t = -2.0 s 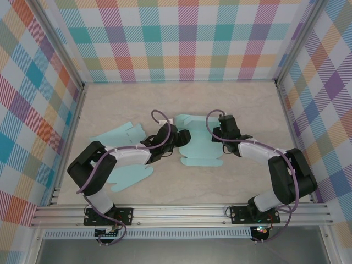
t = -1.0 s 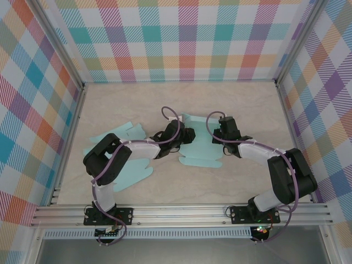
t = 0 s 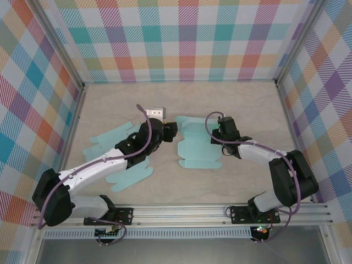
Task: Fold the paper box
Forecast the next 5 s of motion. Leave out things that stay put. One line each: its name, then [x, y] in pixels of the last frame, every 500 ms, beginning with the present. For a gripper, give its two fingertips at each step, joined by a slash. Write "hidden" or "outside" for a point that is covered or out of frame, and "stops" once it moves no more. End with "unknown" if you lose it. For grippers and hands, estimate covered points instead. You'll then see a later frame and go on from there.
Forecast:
light blue paper box: [199, 142] [199, 142] [198, 143] [199, 143] [199, 142] [196, 141] [194, 140] [191, 139] [185, 138] [183, 140] [182, 141]
robot's left gripper: [164, 122]/[173, 123] [152, 123]/[159, 123] [169, 125]/[175, 126] [176, 134]/[181, 136] [180, 132]/[185, 135] [181, 128]/[186, 131] [181, 126]/[182, 126] [179, 123]/[179, 123] [175, 119]/[175, 119] [169, 120]/[172, 120] [168, 121]/[175, 122]
robot's right gripper: [216, 133]/[216, 133] [215, 133]/[216, 134] [213, 135]/[214, 135] [213, 135]/[214, 135] [213, 134]/[214, 135] [212, 135]/[213, 135] [210, 135]/[211, 135] [208, 135]/[209, 135] [203, 137]/[204, 137] [199, 138]/[199, 138] [199, 137]/[200, 138]

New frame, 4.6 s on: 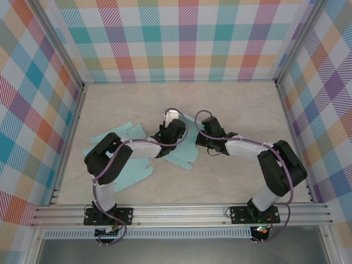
light blue paper box: [183, 140] [182, 141] [180, 142] [178, 142] [175, 142] [173, 142] [174, 144] [172, 145] [169, 145] [166, 145] [166, 148]
robot's left gripper: [169, 121]/[173, 121] [166, 123]/[174, 124] [165, 126]/[170, 127] [163, 129]/[163, 129] [157, 128]/[157, 128] [156, 127]/[164, 126] [159, 124]/[167, 125] [164, 122]/[165, 122] [158, 120]/[158, 120] [153, 124]/[160, 124] [150, 128]/[165, 129]
robot's right gripper: [199, 138]/[200, 138] [199, 138]/[200, 138] [199, 138]/[199, 139] [196, 138]/[197, 138] [190, 138]/[190, 138] [193, 138]/[194, 138] [194, 140]/[194, 141] [193, 141]/[194, 141] [186, 140]/[187, 140] stops

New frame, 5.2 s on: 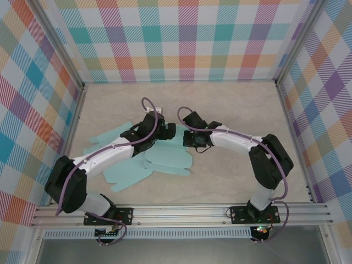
light blue paper box: [170, 148] [178, 150] [177, 152] [177, 152] [176, 152] [177, 152] [181, 155] [191, 155] [191, 151] stops
robot's left gripper: [151, 125]/[170, 126] [155, 133]/[169, 135] [156, 142]/[165, 145] [158, 142]/[162, 144] [161, 142]/[162, 142] [159, 140]/[162, 141] [160, 135]/[178, 138] [148, 136]/[165, 136] [151, 140]/[163, 139] [156, 140]/[164, 140] [160, 143]/[166, 143]
robot's right gripper: [189, 142]/[189, 142] [195, 145]/[196, 145] [194, 147]/[194, 148] [193, 147]/[194, 147] [193, 147]/[194, 147] [193, 146]/[193, 146] [196, 148]/[196, 148] [204, 152]/[209, 151] [199, 138]/[207, 136] [213, 115]/[221, 114] [222, 171]/[226, 172]

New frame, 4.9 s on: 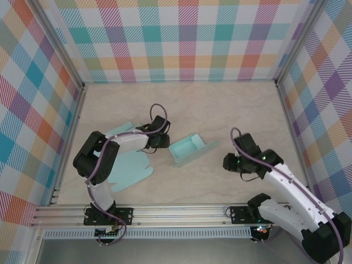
light blue paper box: [191, 150] [195, 145] [200, 140] [203, 136] [204, 134] [207, 133] [208, 132] [209, 132] [210, 131] [210, 130] [208, 129]
robot's left gripper: [159, 142]/[165, 142] [164, 145]/[169, 145] [176, 154]/[180, 153] [184, 154]/[190, 155] [170, 134]/[179, 135] [174, 133]/[183, 135] [176, 132]/[184, 133] [179, 132]/[188, 134] [187, 133]/[194, 134] [189, 137]/[191, 138] [186, 133]/[188, 134]
robot's right gripper: [226, 163]/[231, 164] [211, 167]/[215, 168] [205, 140]/[208, 142] [221, 122]/[225, 125] [225, 144]/[240, 154] [214, 155]/[229, 165] [213, 146]/[224, 152] [214, 147]/[223, 151] [213, 147]/[220, 150] [213, 147]/[219, 150] [214, 147]/[215, 147]

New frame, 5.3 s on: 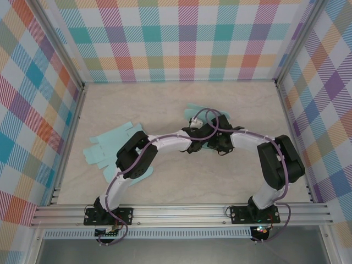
light blue paper box: [205, 127] [203, 129] [200, 130] [198, 130] [197, 130] [197, 130] [197, 130] [198, 129] [197, 127] [195, 121] [194, 119]
robot's left gripper: [183, 134]/[185, 134] [175, 136]/[181, 138] [176, 135]/[186, 137] [169, 128]/[179, 130] [165, 111]/[175, 116] [177, 110]/[185, 117] [179, 115]/[184, 120] [182, 117]/[183, 119] [185, 116]/[185, 117] [181, 111]/[182, 111] [179, 113]/[179, 113]
robot's right gripper: [213, 146]/[214, 146] [210, 147]/[211, 147] [209, 148]/[215, 149] [207, 141]/[220, 144] [217, 123]/[235, 125] [212, 124]/[226, 121] [211, 124]/[223, 122] [214, 123]/[220, 122] [214, 122]/[216, 122] [211, 112]/[213, 112] [206, 106]/[210, 107]

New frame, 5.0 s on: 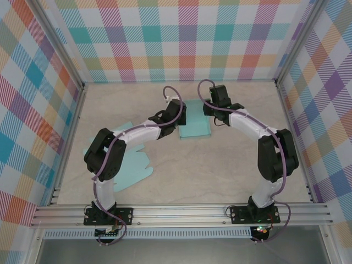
light blue paper box: [194, 119] [193, 122] [193, 124] [193, 127] [192, 129] [191, 134] stops
robot's left gripper: [179, 113]/[179, 113] [177, 115]/[178, 115] [177, 117]/[178, 117] [176, 121]/[177, 121] [175, 125]/[175, 125] [167, 133]/[176, 133] [158, 136]/[176, 135] [151, 134]/[170, 133] [162, 122]/[180, 122] [166, 128]/[183, 128] [164, 135]/[180, 135]
robot's right gripper: [206, 106]/[210, 107] [203, 112]/[207, 112] [204, 116]/[205, 116] [204, 121]/[205, 121] [204, 125]/[205, 125] [205, 128]/[206, 128] [205, 135]/[206, 134] [202, 137]/[206, 136] [199, 140]/[211, 138] [199, 142]/[217, 140] [203, 132]/[221, 132]

